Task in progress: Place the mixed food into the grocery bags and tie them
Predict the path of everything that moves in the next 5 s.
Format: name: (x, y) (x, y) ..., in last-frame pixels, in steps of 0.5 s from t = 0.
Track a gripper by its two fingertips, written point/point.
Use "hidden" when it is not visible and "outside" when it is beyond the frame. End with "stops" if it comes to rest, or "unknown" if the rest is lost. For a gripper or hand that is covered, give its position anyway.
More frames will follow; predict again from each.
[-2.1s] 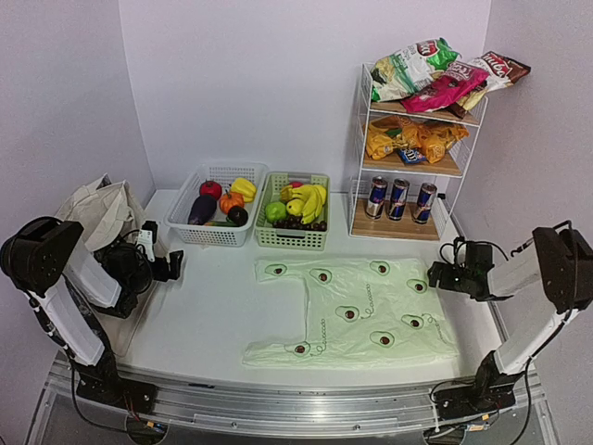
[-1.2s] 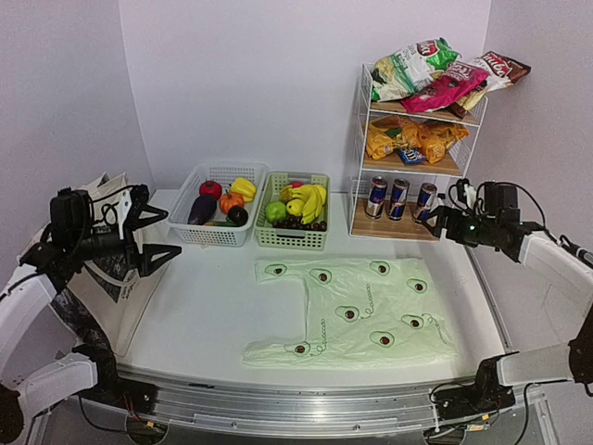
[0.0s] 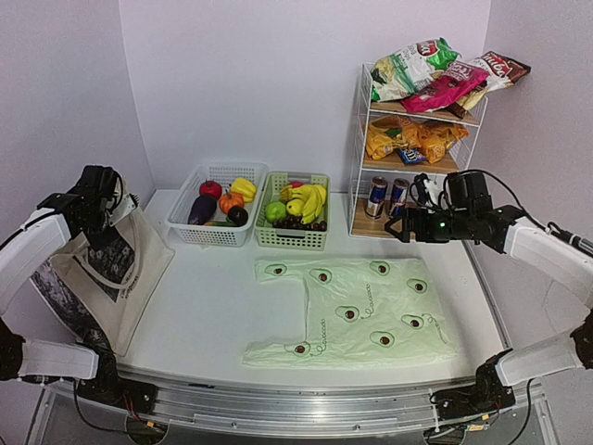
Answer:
beige canvas tote bag: (100, 270) (105, 271) (157, 288) (189, 301) (188, 304) (187, 304) (186, 303) (181, 289) (183, 272) (189, 262) (193, 258)
robot's left gripper: (91, 215)/(104, 237) (119, 236)/(119, 238) (162, 237)/(162, 239) (191, 266)/(190, 268) (190, 268)/(189, 270) (188, 270)/(187, 272) (189, 269)/(188, 271) (199, 228)/(187, 266) (179, 157)/(185, 197) (168, 169)/(176, 204) (179, 201)/(179, 203)
robot's right gripper: (386, 227)/(412, 229) (369, 219)/(396, 219) (324, 191)/(349, 197) (244, 189)/(283, 195) (239, 249)/(280, 250) (223, 239)/(262, 239) (235, 261)/(251, 259) (229, 241)/(229, 241) (219, 225)/(220, 225) (251, 217)/(251, 217) (254, 214)/(257, 212)

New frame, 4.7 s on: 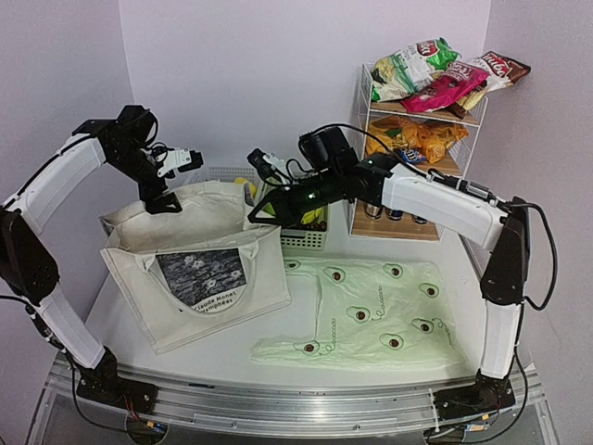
green cassava chips bag: (410, 70) (410, 70) (410, 70) (410, 70) (409, 67) (417, 60) (435, 20) (303, 52) (216, 147) (204, 179) (194, 208)
robot's left gripper: (173, 177)/(180, 211) (176, 202)/(177, 203) (171, 204)/(171, 205) (174, 204)/(174, 205) (172, 203)/(173, 204) (171, 204)/(172, 205) (174, 204)/(175, 205) (177, 200)/(178, 201) (181, 198)/(181, 199) (187, 200)/(187, 201) (192, 201)/(192, 202)
robot's right gripper: (250, 219)/(250, 219) (253, 198)/(272, 192) (385, 46)/(415, 60) (430, 42)/(458, 61) (431, 42)/(443, 51) (440, 38)/(440, 38) outside outside (240, 80)/(240, 80) (207, 155)/(207, 155) (187, 151)/(187, 151)

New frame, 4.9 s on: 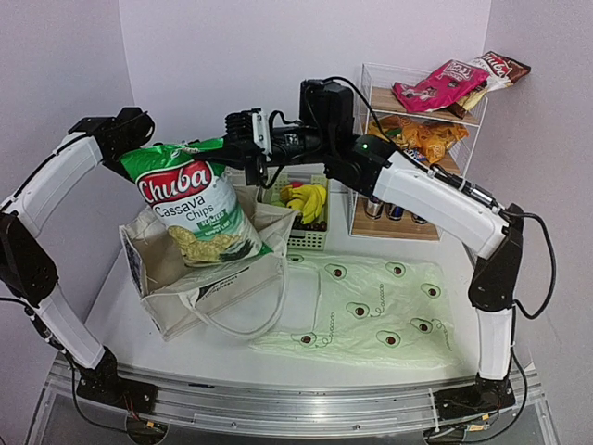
green cassava chips bag: (196, 203) (190, 226) (189, 223) (190, 242) (195, 250) (198, 251) stops
robot's right gripper: (193, 156)/(193, 156) (178, 181)/(178, 180) (177, 184)/(177, 184) (197, 234)/(186, 214) (226, 228)/(221, 182) (299, 194)/(324, 170) (394, 166)/(407, 179) (385, 144)/(394, 161) (387, 138)/(397, 158) (388, 129)/(395, 147) (392, 145)/(392, 145)

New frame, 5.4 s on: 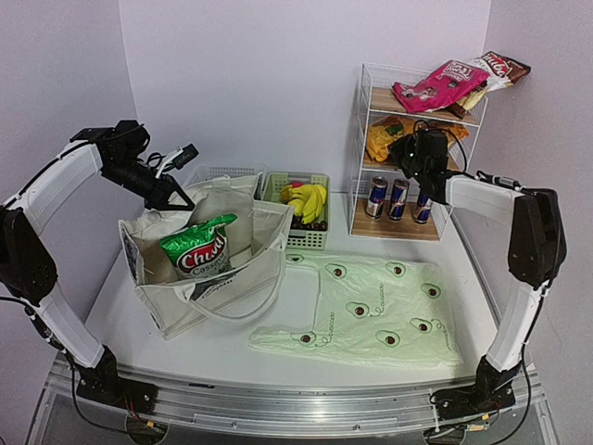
yellow mango candy bag: (390, 139) (392, 144) (393, 145) (391, 145) (391, 146) (390, 148) (388, 157) (339, 171) (237, 205) (213, 249) (223, 281)
robot's right gripper: (394, 144)/(394, 144) (396, 148)/(396, 148) (396, 149)/(396, 149) (383, 141)/(392, 152) (387, 150)/(392, 158) (391, 152)/(391, 152) (401, 150)/(401, 150) (373, 178)/(373, 178) (241, 209)/(241, 209) (232, 242)/(224, 222) (227, 208)/(238, 167)

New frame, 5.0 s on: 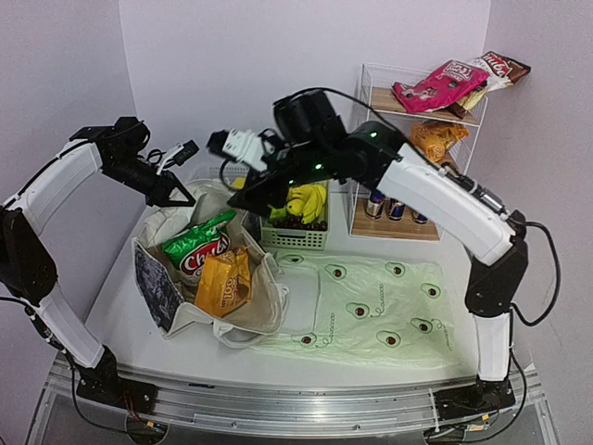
blue M&M's packet: hidden hidden (409, 153) (409, 153) (408, 152) (404, 150) (399, 150) (398, 154) (401, 160) (380, 162) (286, 207)
robot's right gripper: (232, 201)/(247, 161) (384, 152)/(411, 153) (396, 157)/(420, 154) (395, 152)/(420, 148) (399, 164)/(423, 161) (411, 163)/(418, 163) (412, 163)/(412, 163) (411, 159)/(411, 159) (418, 163)/(418, 163) (419, 163)/(419, 163) (276, 215)/(276, 215)

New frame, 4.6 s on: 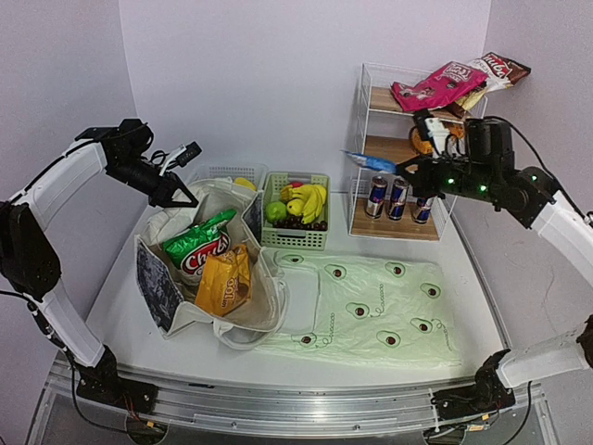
blue M&M's packet: (372, 162) (254, 224) (205, 271) hidden hidden hidden hidden hidden hidden hidden hidden
robot's right gripper: (397, 169)/(397, 169) (260, 224)/(260, 224) (213, 256)/(213, 256) (215, 242)/(238, 221) (376, 205)/(400, 201) (404, 221)/(428, 224) (416, 211)/(439, 215) (415, 200)/(437, 204) (413, 194)/(436, 197) (420, 195)/(433, 196) (418, 202)/(432, 203)

